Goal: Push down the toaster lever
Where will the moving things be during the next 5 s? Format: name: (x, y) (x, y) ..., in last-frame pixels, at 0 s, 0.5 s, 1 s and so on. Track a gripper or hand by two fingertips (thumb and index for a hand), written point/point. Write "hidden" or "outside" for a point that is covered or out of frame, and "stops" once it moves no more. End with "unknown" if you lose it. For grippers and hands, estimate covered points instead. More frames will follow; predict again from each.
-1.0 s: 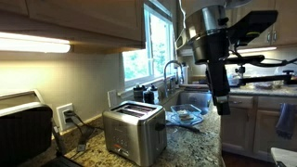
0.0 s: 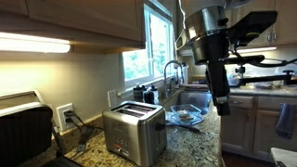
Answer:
black toaster lever: (160, 127) (160, 127) (160, 127) (160, 127) (160, 127) (160, 127) (160, 128) (161, 131) (161, 135) (161, 141) (161, 140)
black robot gripper: (224, 115)/(220, 103) (208, 116)/(206, 105) (177, 116)/(183, 105) (171, 112)/(182, 103) (169, 115)/(181, 106) (164, 122)/(175, 114) (161, 127)/(169, 121) (161, 130)/(166, 126) (161, 133)/(164, 131) (161, 139)/(164, 137) (163, 135)/(166, 134)

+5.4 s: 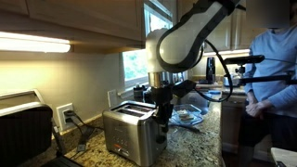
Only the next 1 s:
black robot gripper: (164, 132)/(167, 130) (168, 114)/(172, 112) (168, 109)/(177, 103)
human hand on the left: (259, 111)/(262, 118) (235, 108)/(238, 115) (232, 110)/(234, 117)
human hand on the right: (249, 105)/(246, 112) (226, 104)/(224, 109) (224, 106)/(222, 112)

